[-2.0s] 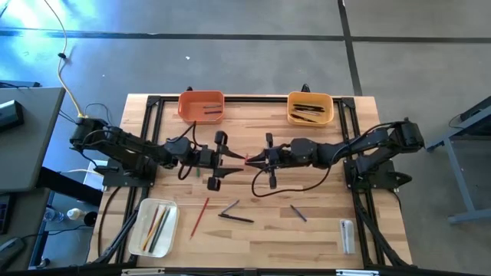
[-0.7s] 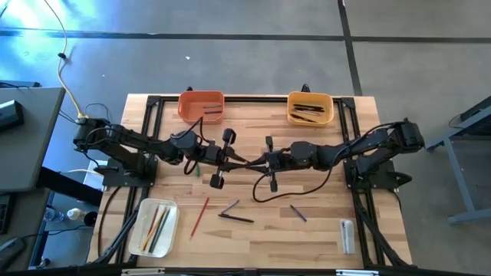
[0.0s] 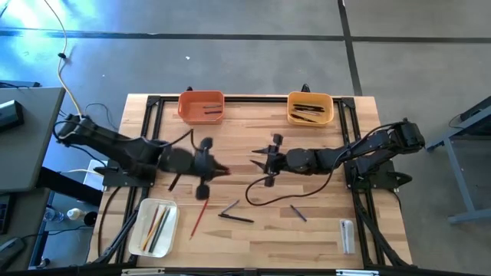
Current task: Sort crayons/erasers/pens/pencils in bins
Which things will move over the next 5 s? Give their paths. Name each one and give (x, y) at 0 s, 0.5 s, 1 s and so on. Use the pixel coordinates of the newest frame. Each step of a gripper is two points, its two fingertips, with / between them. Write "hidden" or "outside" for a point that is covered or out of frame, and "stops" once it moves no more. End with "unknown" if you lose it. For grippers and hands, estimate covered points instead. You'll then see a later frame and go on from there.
pink pencil: (227, 172) (187, 199) (154, 225) hidden hidden (163, 234) stops
green pen: (197, 162) (197, 162) (197, 162) (197, 162) (197, 162) (197, 162) (197, 162) hidden hidden hidden (209, 173)
robot's left gripper: (231, 172)/(231, 172) (193, 194)/(193, 194) (171, 209)/(171, 209) (165, 217)/(166, 217) (161, 221)/(164, 224) (176, 206)/(178, 210) (203, 189)/(203, 189) (201, 163)/(204, 168) (195, 165)/(200, 170) (198, 170)/(199, 172) (203, 176)/(203, 176)
robot's right gripper: (250, 160)/(252, 152) (253, 157)/(253, 156) (253, 157)/(253, 157) (252, 157)/(252, 156) (253, 157)/(253, 157) (253, 170)/(253, 170) (257, 182)/(257, 182) (258, 184)/(258, 184) (258, 184)/(258, 184) (258, 184)/(258, 184) (259, 171)/(259, 171)

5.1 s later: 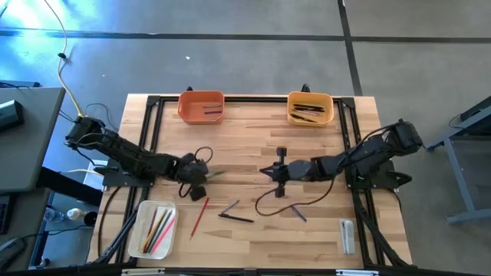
green pen: (209, 176) (226, 175) (237, 175) (238, 174) (242, 174) (247, 181) (250, 196) (251, 200) (250, 200) (248, 199) hidden
robot's left gripper: (206, 178)/(206, 178) (226, 178)/(226, 179) (236, 178)/(236, 179) (237, 177)/(237, 178) (238, 176)/(238, 176) (238, 174)/(238, 175) (237, 176)/(237, 176) (222, 171)/(222, 171) stops
robot's right gripper: (260, 170)/(260, 170) (261, 164)/(261, 164) (252, 176)/(252, 169) (249, 177)/(249, 166) (247, 175)/(247, 164) (247, 175)/(247, 169) (248, 174)/(248, 174) (262, 190)/(262, 183) (259, 202)/(258, 195) (258, 197)/(258, 195) (261, 191)/(261, 189)

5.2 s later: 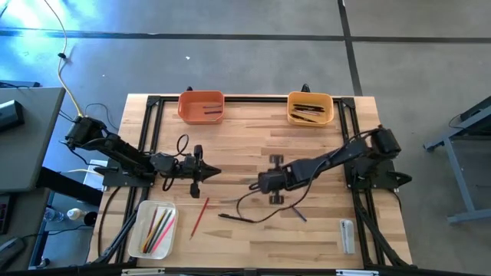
gray crayon: (229, 201) (229, 195) (229, 189) (229, 186) (229, 183) (229, 182) (229, 181) (228, 181) (227, 182) hidden hidden
robot's left gripper: (221, 172)/(221, 172) (221, 174)/(221, 174) (221, 174)/(221, 174) (221, 175)/(221, 175) (223, 177)/(223, 177) (227, 185)/(227, 185) (231, 179)/(231, 184) (223, 180)/(223, 183) (220, 182)/(220, 184) (222, 179)/(221, 181) (224, 172)/(223, 173)
robot's right gripper: (266, 180)/(266, 178) (306, 125)/(306, 124) (318, 108)/(319, 107) (318, 112)/(320, 109) (314, 113)/(316, 109) (285, 130)/(285, 129) (278, 148)/(278, 148) stops

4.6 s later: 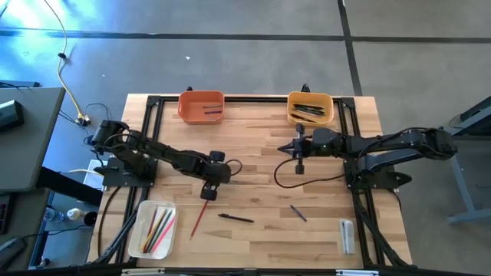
robot's left gripper: (223, 179)/(222, 180) (224, 168)/(224, 169) (218, 139)/(218, 140) (199, 112)/(200, 112) (203, 111)/(203, 112) (204, 114)/(204, 115) (202, 111)/(203, 114) (212, 131)/(212, 131) (205, 173)/(205, 173) (201, 200)/(202, 200) (202, 205)/(205, 211)
robot's right gripper: (277, 149)/(277, 149) (277, 149)/(277, 149) (278, 149)/(278, 149) (278, 149)/(278, 149) (278, 149)/(278, 149) (278, 149)/(278, 149) (278, 149)/(278, 149) (278, 149)/(278, 149) (279, 151)/(279, 151) (278, 159)/(278, 159) (278, 165)/(278, 165)

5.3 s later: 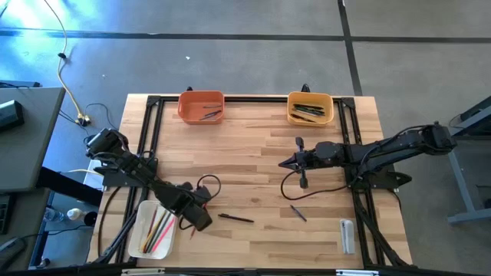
red pencil: (199, 219) hidden hidden hidden hidden hidden (213, 212) (213, 212) (213, 212) (215, 214) (222, 210)
robot's left gripper: (202, 204)/(205, 210) (204, 199)/(205, 201) (210, 203)/(211, 204) (212, 211)/(212, 212) (216, 207)/(216, 207) (221, 204)/(221, 205) (221, 205)/(221, 205) (197, 213)/(197, 215) (197, 210)/(197, 216) (200, 212)/(200, 213) (210, 208)/(210, 208)
robot's right gripper: (278, 165)/(278, 165) (278, 165)/(278, 165) (278, 165)/(278, 165) (279, 166)/(279, 166) (279, 166)/(279, 166) (271, 172)/(271, 172) (256, 187)/(256, 187) (248, 199)/(247, 193) (249, 199)/(248, 193) (251, 201)/(249, 194) (249, 206)/(246, 194)

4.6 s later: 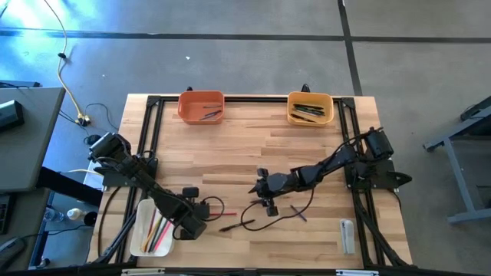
red pencil: (215, 215) (224, 209) (232, 204) (232, 202) (233, 200) (233, 198) (232, 198) (230, 199) (225, 202) (206, 207) (173, 216)
robot's left gripper: (200, 212)/(200, 212) (212, 206)/(212, 207) (217, 205)/(217, 205) (217, 205)/(217, 205) (214, 201)/(214, 206) (215, 197)/(215, 205) (217, 196)/(216, 203) (219, 198)/(219, 202) (218, 200)/(218, 200) (197, 209)/(197, 209) (162, 226)/(162, 226)
robot's right gripper: (251, 203)/(249, 194) (249, 206)/(247, 194) (251, 203)/(249, 193) (252, 199)/(252, 196) (251, 197)/(251, 197) (249, 197)/(249, 196) (247, 198)/(247, 198) (247, 201)/(246, 200) (247, 204)/(246, 200) (255, 191)/(255, 184) (256, 188)/(256, 187)

